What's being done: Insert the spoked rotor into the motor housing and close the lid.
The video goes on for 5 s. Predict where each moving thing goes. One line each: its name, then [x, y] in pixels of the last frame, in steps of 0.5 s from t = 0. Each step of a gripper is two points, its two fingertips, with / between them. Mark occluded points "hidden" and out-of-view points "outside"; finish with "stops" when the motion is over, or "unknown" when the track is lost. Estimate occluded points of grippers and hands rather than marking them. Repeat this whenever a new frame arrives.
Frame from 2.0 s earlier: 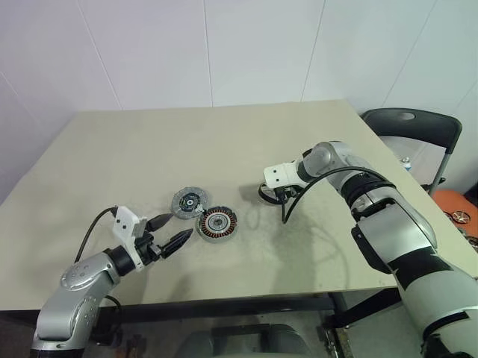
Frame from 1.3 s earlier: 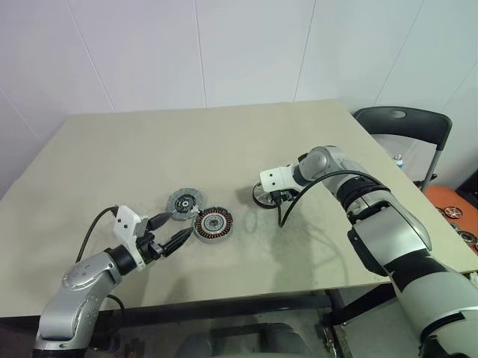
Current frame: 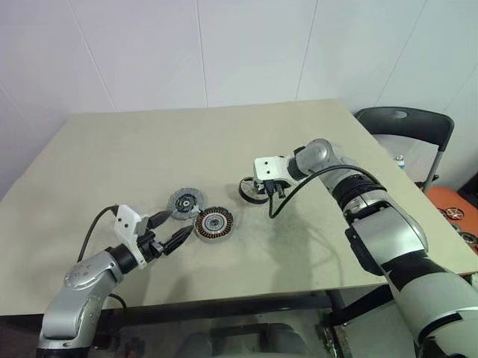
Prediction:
spoked rotor: [255, 190] [244, 202] [216, 217] [214, 215] [211, 219] [214, 214] [213, 212] [217, 211] [220, 213] stops
round gray lid: [186, 204] [185, 204] [185, 204] [185, 204] [185, 204] [184, 207] [180, 211] stops
left gripper: [172, 211]/[193, 225] [168, 209]/[187, 227] [159, 218]/[174, 241] [161, 217]/[178, 239] [161, 217]/[178, 239] [162, 220]/[178, 242] [162, 220]/[178, 242] [163, 218]/[180, 239] stops
right gripper: [256, 186]/[259, 192] [243, 193]/[248, 203] [214, 207]/[221, 218] [213, 205]/[220, 216] [211, 210]/[217, 219] [213, 206]/[219, 216] [212, 203]/[218, 214] [216, 202]/[222, 213] stops

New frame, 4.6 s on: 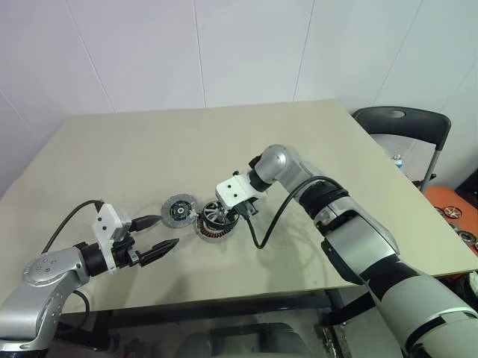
right gripper: [220, 205]/[226, 216] [218, 205]/[224, 216] [216, 205]/[222, 216] [216, 206]/[222, 217] [219, 206]/[223, 216] [222, 205]/[224, 215] [223, 205]/[227, 212] [238, 213]/[239, 216] [225, 217]/[227, 219] [226, 215]/[228, 217] [224, 222]/[226, 224]

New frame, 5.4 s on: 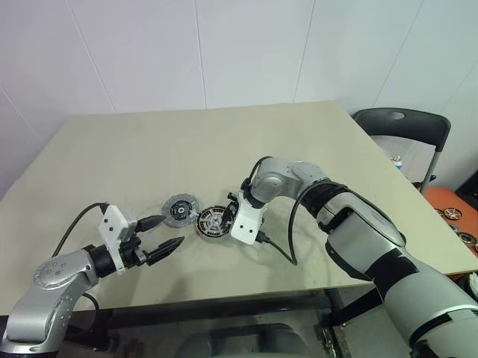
spoked rotor: [215, 222] [220, 220] [226, 216] [235, 219] [224, 228] [217, 229] [217, 227] [215, 226] [216, 226] [215, 225] [218, 221]
round motor housing: [215, 225] [220, 223] [226, 220] [235, 224] [224, 231] [217, 231] [217, 230] [215, 229] [216, 229] [215, 228] [218, 224]
round gray lid: [181, 210] [192, 207] [205, 204] [223, 201] [235, 204] [236, 206] [243, 208] [249, 211] [254, 213] [253, 215] [256, 226]
left gripper: [166, 217]/[184, 237] [167, 215]/[186, 234] [169, 212]/[187, 231] [173, 210]/[191, 229] [176, 210]/[195, 229] [173, 213]/[191, 233] [172, 213]/[190, 232] stops
right gripper: [221, 225]/[223, 227] [226, 225]/[228, 226] [232, 224]/[235, 226] [241, 233]/[244, 235] [216, 242]/[219, 243] [198, 243]/[201, 245] [204, 239]/[206, 240] [219, 230]/[222, 232] [230, 226]/[232, 229] [228, 228]/[230, 230] [225, 229]/[228, 231]

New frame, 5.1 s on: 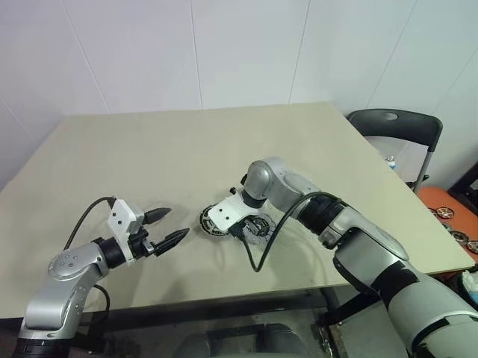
round gray lid: [257, 228] [263, 233] [261, 226] [261, 219] [261, 218] [261, 218] [263, 218] [263, 218] [263, 217] [253, 209] [238, 206]
left gripper: [172, 209]/[190, 228] [172, 207]/[190, 226] [171, 207]/[190, 226] [171, 207]/[190, 226] [171, 207]/[190, 225] [173, 202]/[191, 222] [176, 197]/[192, 217] [178, 193]/[192, 215] [177, 196]/[191, 217] stops
right gripper: [225, 229]/[227, 231] [231, 233]/[233, 235] [232, 231]/[235, 233] [236, 228]/[238, 230] [256, 232]/[259, 234] [266, 229]/[268, 230] [278, 223]/[280, 224] [286, 218]/[287, 220] [275, 219]/[276, 221] [254, 209]/[255, 211] [230, 196]/[231, 199]

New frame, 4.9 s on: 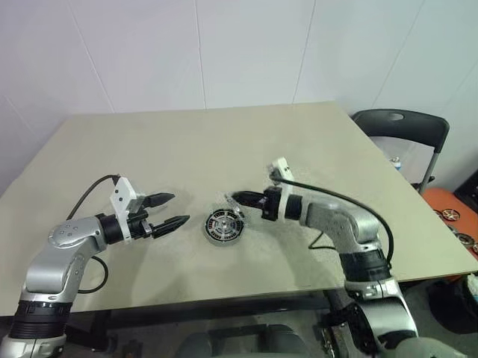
round gray lid: [235, 207] [249, 202] [249, 203] [243, 205] [233, 208] [226, 225] stops
right gripper: [232, 195]/[232, 197] [224, 204]/[225, 206] [235, 163]/[235, 166] [237, 187]/[238, 189] [231, 198]/[232, 201] [216, 219]/[217, 222] [218, 212]/[219, 214] [224, 192]/[224, 199] [223, 203]/[220, 227] [223, 204]/[220, 233] [223, 205]/[219, 234]

